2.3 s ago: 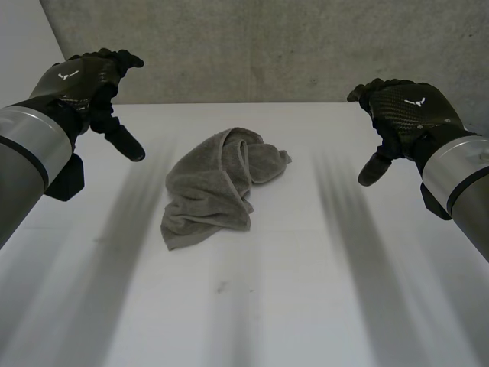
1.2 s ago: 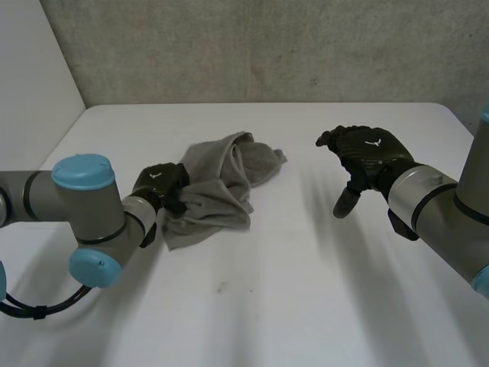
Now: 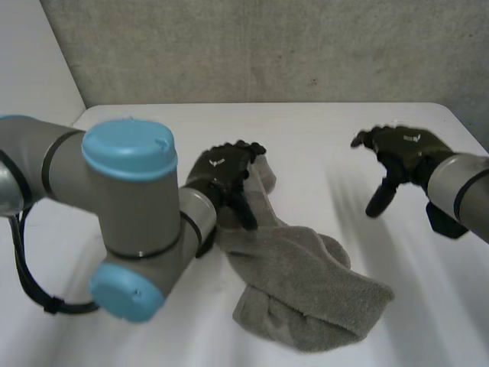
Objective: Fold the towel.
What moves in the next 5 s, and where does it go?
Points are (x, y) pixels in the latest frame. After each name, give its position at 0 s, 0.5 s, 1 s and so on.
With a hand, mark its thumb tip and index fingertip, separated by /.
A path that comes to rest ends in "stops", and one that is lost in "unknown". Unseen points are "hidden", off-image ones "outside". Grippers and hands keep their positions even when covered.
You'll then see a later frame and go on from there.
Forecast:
grey towel: (284, 264) (283, 263) (287, 237) (222, 27) (233, 222) (229, 225) (229, 224) (228, 224) (253, 183) (264, 124) (253, 98)
left robot hand: (251, 226)/(264, 151) (242, 242)/(270, 202) (238, 193)/(251, 174) (176, 76)/(174, 50) (182, 264)/(189, 245) (180, 219)/(193, 178) (174, 227)/(188, 197) (168, 235)/(183, 215) (117, 162)/(130, 139) (79, 106)/(92, 79) outside
right robot hand: (371, 213)/(353, 145) (366, 313)/(344, 242) (364, 222)/(358, 202) (340, 76)/(326, 46) (322, 236)/(304, 206) (327, 243)/(309, 212) (328, 245)/(310, 215) (330, 247)/(312, 217) (366, 152)/(348, 126) (393, 80)/(374, 57) outside

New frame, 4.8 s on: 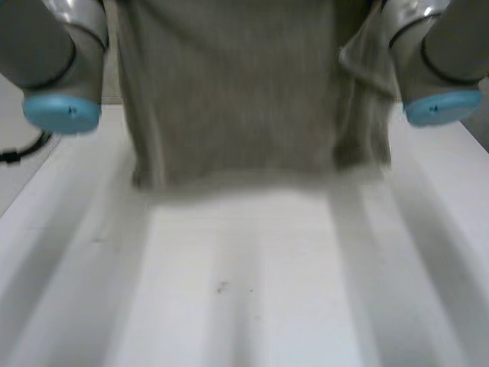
grey towel: (252, 84) (255, 118) (258, 152) (252, 169) (233, 160) (225, 160) (225, 166) (225, 166) (241, 177) (272, 217) (280, 228)
left robot hand: outside outside outside (128, 153)/(134, 133) (128, 119)/(134, 98) (127, 113)/(133, 92) (125, 126)/(131, 106) (125, 128)/(131, 109) (130, 202)/(136, 183) (117, 242)/(127, 220) (143, 220)/(153, 200)
right robot hand: outside outside outside (341, 219)/(337, 181) (324, 220)/(326, 175) (328, 213)/(332, 168) (346, 200)/(350, 161) (359, 197)/(355, 181) (409, 154)/(400, 140) (469, 194)/(456, 179) (442, 198)/(429, 182)

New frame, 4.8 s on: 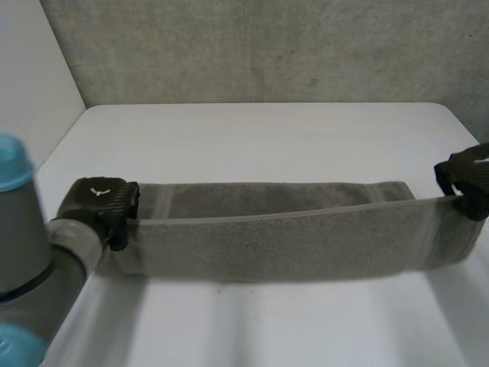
grey towel: (279, 233) (283, 219) (279, 218) (277, 217) (277, 217) (283, 217) (293, 218) (295, 222) (297, 224) stops
left robot hand: (120, 243)/(133, 219) (177, 186)/(184, 170) (177, 184)/(186, 155) (171, 180)/(177, 131) (153, 187)/(150, 120) (139, 208)/(132, 139) (140, 209)/(133, 140) (140, 209)/(133, 140) (144, 211)/(138, 140) (162, 219)/(161, 145) (173, 224)/(174, 148)
right robot hand: (463, 208)/(448, 193) (411, 182)/(400, 164) (405, 182)/(390, 151) (409, 177)/(392, 128) (425, 201)/(410, 147) (445, 243)/(430, 209) (416, 232)/(404, 210) (311, 242)/(293, 213) (243, 251)/(223, 217) (329, 251)/(313, 226) (380, 252)/(368, 231)

